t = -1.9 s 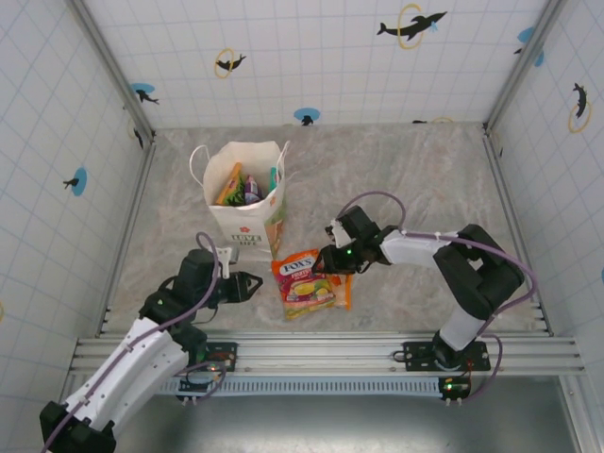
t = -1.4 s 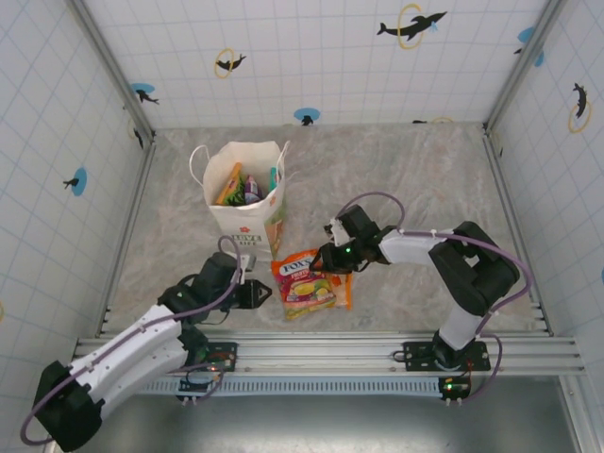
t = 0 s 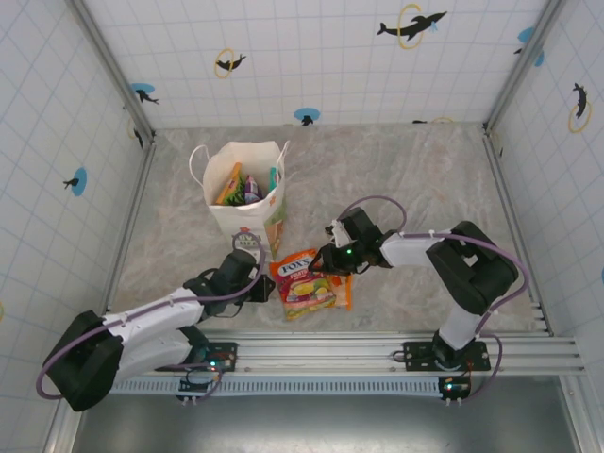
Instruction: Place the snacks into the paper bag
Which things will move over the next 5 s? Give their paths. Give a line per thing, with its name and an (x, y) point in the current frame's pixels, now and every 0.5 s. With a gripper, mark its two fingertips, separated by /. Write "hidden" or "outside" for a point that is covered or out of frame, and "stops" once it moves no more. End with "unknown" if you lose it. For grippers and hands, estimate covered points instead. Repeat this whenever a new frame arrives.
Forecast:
orange Fox's candy bag: (302, 284) (303, 283) (304, 283) (304, 283) (310, 272) (323, 244) (331, 224) (331, 222) (329, 225) (327, 221) (301, 182)
robot's left gripper: (269, 285)/(274, 285) (271, 285)/(276, 285) (275, 281)/(280, 281) (277, 278)/(282, 278) (278, 262)/(288, 263) (286, 244)/(300, 248) (298, 226)/(312, 238) (307, 218)/(320, 235) (317, 228)/(323, 243) (320, 233)/(322, 237) (296, 191)/(300, 195)
robot's right gripper: (309, 268)/(320, 270) (308, 268)/(318, 270) (307, 266)/(315, 268) (310, 266)/(311, 266) (317, 260)/(317, 260) (337, 237)/(337, 237) (349, 219)/(349, 219) (356, 220)/(356, 220) (351, 225)/(351, 224) (351, 222)/(352, 220) (362, 218)/(370, 207)

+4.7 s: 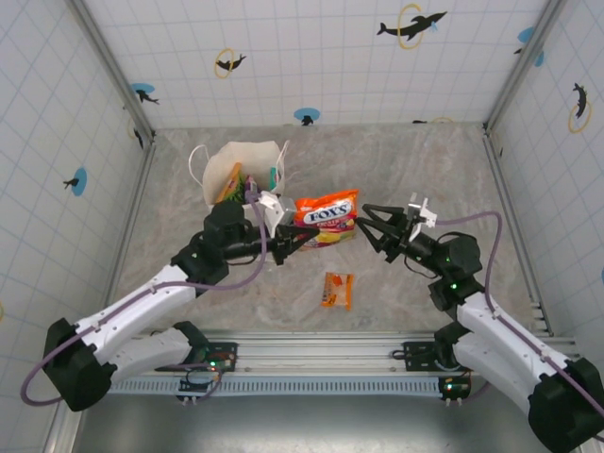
orange Fox's candy bag: (326, 220) (284, 156) (250, 131) (228, 126) (247, 160) (266, 193) stops
robot's left gripper: (316, 227)/(318, 231) (276, 170)/(281, 173) (239, 137)/(245, 138) (222, 144)/(228, 144) (221, 147)/(238, 147) (238, 149)/(255, 153) (272, 211)/(284, 219) (282, 250)/(293, 260) (285, 250)/(296, 259) stops
robot's right gripper: (358, 218)/(363, 207) (362, 218)/(370, 207) (358, 219)/(366, 209) (354, 222)/(363, 212) (354, 222)/(363, 212) (350, 229)/(360, 221) (354, 257)/(363, 256) (349, 283)/(360, 284) (342, 286)/(353, 287) (340, 284)/(349, 286) (342, 282)/(347, 282)

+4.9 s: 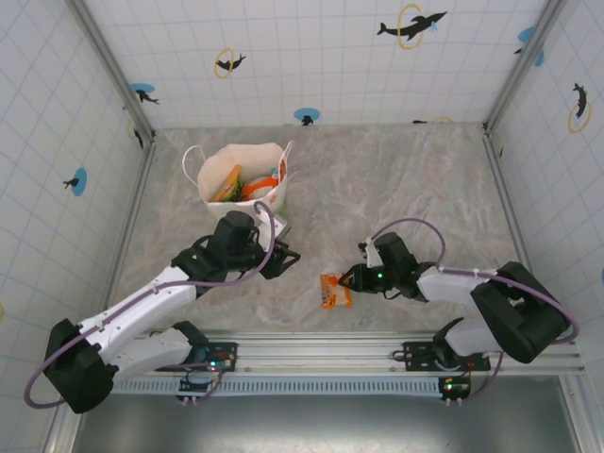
small orange snack packet: (335, 291) (341, 288) (346, 262) (346, 236) (337, 238) (331, 239) (312, 210) (239, 138) (237, 166) (243, 185) (243, 186)
robot's left gripper: (288, 248)/(298, 257) (288, 247)/(298, 256) (289, 240)/(301, 250) (308, 243)/(317, 255) (318, 237)/(325, 248) (325, 242)/(325, 244) (314, 224)/(315, 225) (246, 151)/(249, 152) (228, 157)/(230, 157) (214, 150)/(233, 150) (155, 154)/(177, 146)
robot's right gripper: (339, 281)/(347, 282) (346, 281)/(347, 281) (353, 262)/(354, 262) (358, 229)/(359, 229) (344, 233)/(345, 233) (342, 234)/(342, 234) (348, 227)/(356, 218) (347, 227)/(355, 219) (345, 229)/(353, 221) (333, 225)/(343, 218) (294, 182)/(305, 178)

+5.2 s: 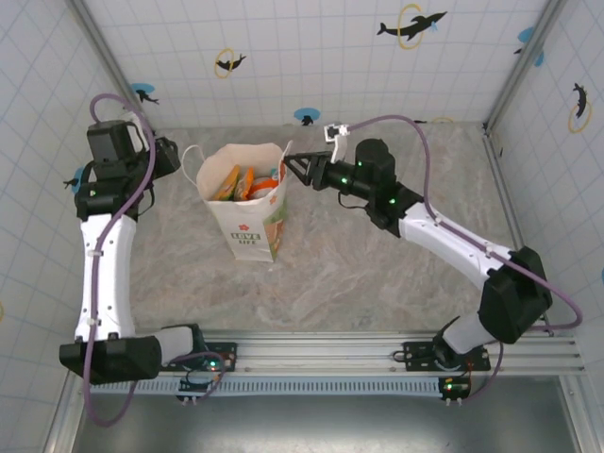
orange Fox's candy bag: (263, 192) (263, 192) (263, 192) (263, 192) (263, 192) (269, 189) (297, 184) (332, 184) (343, 192) (353, 198) (353, 198)
small orange snack packet: (243, 186) (243, 186) (243, 186) (243, 186) (243, 186) (249, 185) (277, 183) (311, 185) (322, 191) (331, 196) (331, 196)
white paper bag: (245, 200) (245, 200) (245, 200) (245, 200) (245, 200) (251, 199) (281, 197) (315, 199) (325, 204) (333, 209) (333, 209)
robot's left gripper: (156, 154)/(175, 146) (165, 148)/(182, 142) (171, 146)/(187, 141) (178, 155)/(193, 150) (184, 157)/(193, 155) (196, 150)/(196, 150) (241, 146)/(241, 146) (288, 162)/(289, 162) (296, 161)/(297, 161) (288, 156)/(298, 157) (237, 163)/(261, 164)
robot's right gripper: (286, 159)/(296, 158) (277, 149)/(285, 150) (277, 147)/(283, 148) (276, 149)/(281, 150) (277, 149)/(280, 150) (280, 148)/(280, 148) (310, 138)/(310, 138) (358, 142)/(358, 142) (369, 150)/(369, 150) (370, 157)/(376, 157) (407, 163)/(420, 165)

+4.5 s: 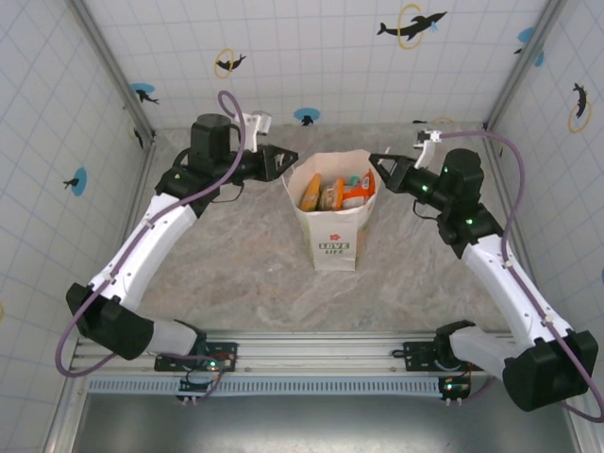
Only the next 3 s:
robot's left gripper: (290, 157)/(298, 157) (247, 161)/(268, 162) (179, 193)/(215, 183) (168, 245)/(201, 234) (171, 234)/(203, 225) (166, 240)/(197, 229) (166, 240)/(198, 229)
robot's right gripper: (371, 157)/(373, 157) (401, 162)/(413, 163) (416, 199)/(444, 209) (415, 236)/(446, 242) (417, 225)/(448, 229) (414, 231)/(446, 233) (415, 232)/(448, 235)

